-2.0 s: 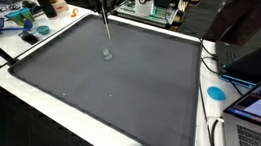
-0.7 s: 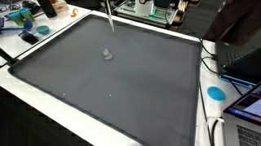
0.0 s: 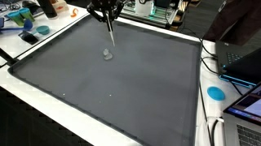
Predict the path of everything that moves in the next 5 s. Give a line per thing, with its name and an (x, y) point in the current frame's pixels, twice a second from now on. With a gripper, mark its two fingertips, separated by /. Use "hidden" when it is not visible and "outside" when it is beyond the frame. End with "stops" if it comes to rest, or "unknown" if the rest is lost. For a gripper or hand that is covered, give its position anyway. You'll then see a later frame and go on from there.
white dough scraper: (111, 31) (109, 42) (109, 46) (109, 49) (109, 52) (108, 52) (107, 52) (107, 52) (107, 51) (108, 51) (109, 51)
gripper: (110, 31)/(110, 31) (108, 42)/(109, 41) (110, 48)/(111, 48) (109, 51)/(110, 51) (108, 52)/(109, 52) (108, 53)/(109, 53) (107, 52)/(108, 52) (107, 52)/(108, 52) (107, 50)/(108, 50) (108, 50)/(109, 50) (110, 50)/(111, 50)

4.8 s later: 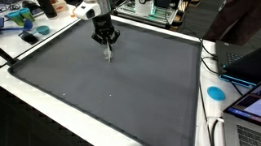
white dough scraper: (109, 51) (109, 50) (108, 48) (108, 46) (107, 42) (107, 36) (107, 31) (107, 31) (106, 31) (108, 30) (111, 28)
gripper: (110, 50)/(111, 50) (110, 50)/(110, 50) (109, 48)/(109, 48) (108, 45)/(108, 45) (107, 42)/(108, 42) (106, 35)/(106, 35) (108, 27)/(108, 27) (108, 29)/(108, 29) (105, 30)/(105, 30) (108, 30)/(109, 30) (108, 29)/(109, 29)

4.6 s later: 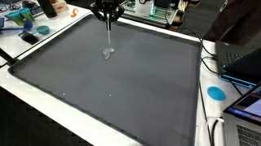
white dough scraper: (108, 30) (111, 27) (114, 25) (116, 25) (114, 31) (110, 42) (108, 49) (107, 54) (109, 52) (112, 44) (117, 39)
gripper: (108, 30)/(109, 30) (108, 29)/(108, 29) (112, 26)/(113, 26) (114, 22)/(115, 22) (113, 31)/(114, 31) (109, 41)/(110, 41) (106, 47)/(107, 48) (108, 52)/(108, 53) (109, 50)/(109, 51) (111, 41)/(112, 41) (116, 36)/(117, 36)

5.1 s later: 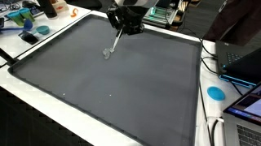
white dough scraper: (117, 39) (113, 33) (108, 27) (99, 25) (87, 25) (86, 27) (89, 28) (89, 28) (89, 27) (92, 27) (94, 26)
gripper: (117, 36)/(118, 36) (118, 33)/(119, 33) (113, 25)/(114, 26) (97, 21)/(98, 22) (88, 25)/(89, 26) (87, 28)/(87, 29) (91, 29)/(91, 29) (91, 29)/(92, 29) (91, 29)/(92, 29) (93, 29)/(94, 30) (97, 29)/(97, 29)

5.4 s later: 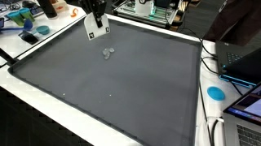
white dough scraper: (97, 26) (102, 14) (107, 3) (107, 1) (110, 5) (104, 20) (104, 33) (102, 42) (98, 45) (98, 47) (98, 48)
gripper: (99, 27)/(100, 27) (104, 17)/(104, 17) (111, 1)/(111, 1) outside (113, 3)/(114, 3) (106, 24)/(106, 24) (106, 35)/(106, 35) (104, 43)/(104, 44) (100, 47)/(100, 47) stops

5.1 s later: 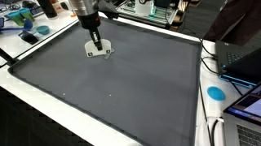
white dough scraper: (98, 48) (98, 50) (102, 50) (102, 49) (104, 49) (105, 49) (106, 50) (106, 52) (104, 50) (101, 47) (99, 44)
gripper: (100, 49)/(100, 50) (100, 52)/(100, 52) (103, 51)/(103, 51) (104, 51)/(104, 52) (106, 51)/(106, 51) (108, 51)/(108, 51) (108, 52)/(108, 52) (108, 53)/(108, 53) (107, 54)/(108, 54) (102, 50)/(102, 50) (102, 46)/(102, 46)

